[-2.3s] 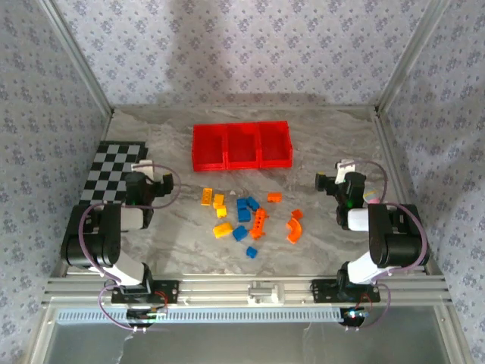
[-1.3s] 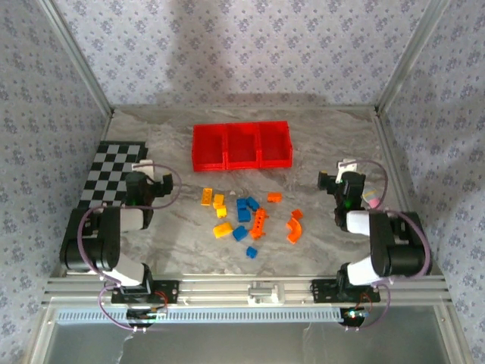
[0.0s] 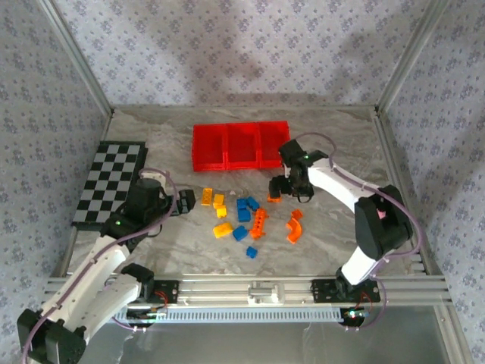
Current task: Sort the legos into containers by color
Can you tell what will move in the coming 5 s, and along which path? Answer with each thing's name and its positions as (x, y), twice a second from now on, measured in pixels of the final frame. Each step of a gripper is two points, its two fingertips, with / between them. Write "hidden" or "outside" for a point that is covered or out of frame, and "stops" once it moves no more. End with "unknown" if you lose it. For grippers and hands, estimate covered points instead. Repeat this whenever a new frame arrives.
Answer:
orange rectangular lego brick: (274, 197) (274, 197) (274, 197) (276, 198) (277, 194) (282, 150) (279, 140) (276, 147) (277, 156) stops
robot's right gripper: (276, 195)/(298, 194) (264, 191)/(288, 190) (265, 195)/(288, 195) (269, 195)/(283, 195) (271, 194)/(283, 194) (277, 143)/(289, 143) (275, 139)/(285, 140) (269, 142)/(283, 143) (266, 148)/(287, 148) (282, 206)/(307, 205) (298, 226)/(313, 228)

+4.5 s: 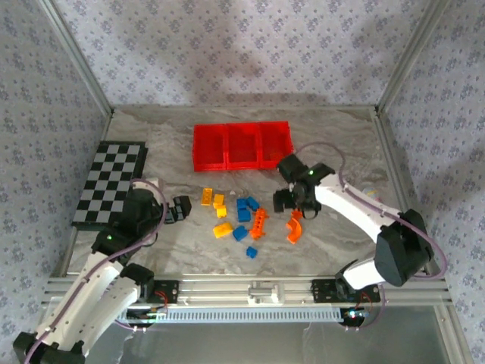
orange curved lego piece: (295, 231) (295, 231) (295, 231) (294, 230) (291, 206) (282, 155) (275, 139) (274, 144) stops
robot's right gripper: (282, 207)/(307, 206) (298, 226)/(313, 228) (297, 226)/(306, 227) (298, 229)/(304, 230) (299, 216)/(299, 216) (289, 141)/(289, 141) (282, 132)/(283, 132) (275, 140)/(288, 139) (290, 178)/(310, 178) (293, 203)/(316, 202) (289, 212)/(311, 209)

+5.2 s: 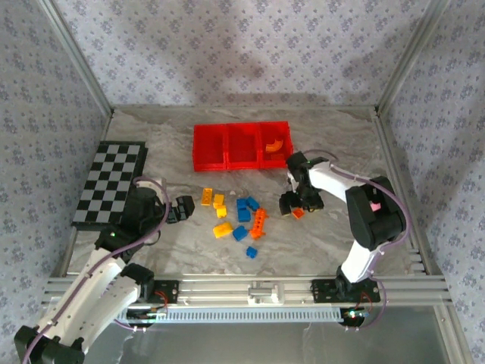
small orange square lego: (298, 213) (298, 213) (298, 213) (296, 205) (288, 167) (280, 140) hidden hidden (283, 152) stops
robot's right gripper: (288, 214)/(310, 211) (290, 216)/(307, 212) (290, 216)/(302, 213) (293, 214)/(301, 212) (283, 165)/(290, 164) (275, 141)/(284, 141) (268, 143)/(287, 143) (271, 159)/(294, 162) (258, 198)/(280, 200) (251, 213)/(270, 215) (251, 221)/(268, 223)

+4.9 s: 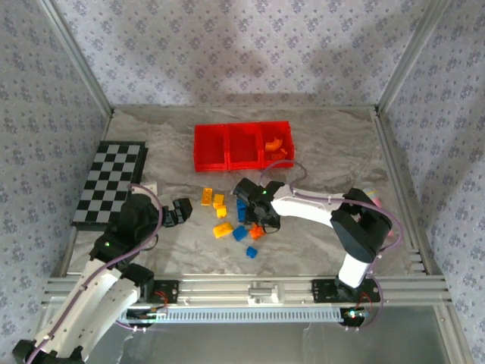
long orange lego chassis: (258, 223) (259, 223) (260, 223) (269, 209) (283, 165) (283, 133) (278, 134) (275, 142) stops
robot's right gripper: (253, 221)/(270, 222) (250, 220)/(264, 222) (256, 222)/(266, 223) (271, 214)/(278, 214) (290, 153)/(298, 154) (277, 124)/(283, 124) (275, 133)/(281, 133) (270, 135)/(285, 136) (261, 140)/(281, 139) (259, 187)/(276, 183) (252, 204)/(267, 195)

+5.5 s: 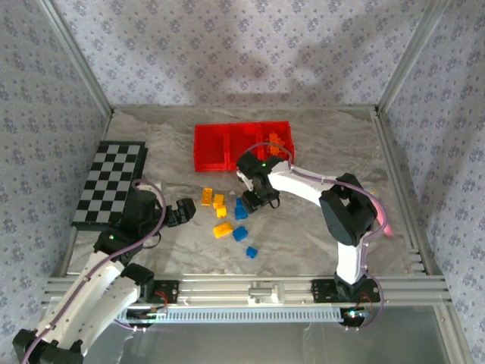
narrow blue lego brick: (252, 202) (252, 202) (254, 200) (261, 168) (249, 137) (241, 148) (235, 157) (235, 157) hidden hidden hidden
robot's right gripper: (252, 208)/(265, 200) (252, 209)/(261, 203) (256, 203)/(261, 201) (258, 170)/(263, 168) (246, 138)/(250, 137) (242, 143)/(251, 142) (238, 144)/(256, 144) (236, 177)/(260, 172) (234, 199)/(255, 190) (234, 203)/(250, 194) (237, 206)/(248, 200)

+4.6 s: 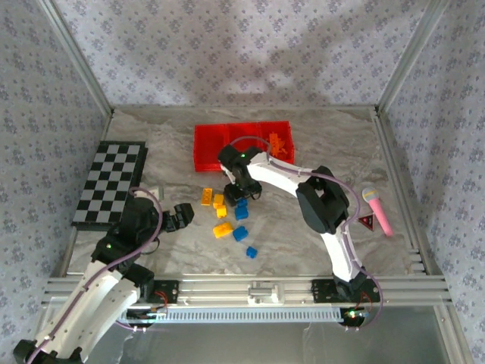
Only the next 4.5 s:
blue square lego brick: (241, 201) (242, 202) (243, 197) (244, 152) (246, 139) (249, 147) stops
robot's right gripper: (234, 204)/(250, 196) (238, 205)/(247, 200) (240, 198)/(247, 194) (242, 139)/(250, 137) (243, 143)/(250, 142) (236, 142)/(256, 140) (238, 151)/(261, 146) (243, 196)/(266, 190) (233, 210)/(256, 203) (234, 214)/(254, 209)

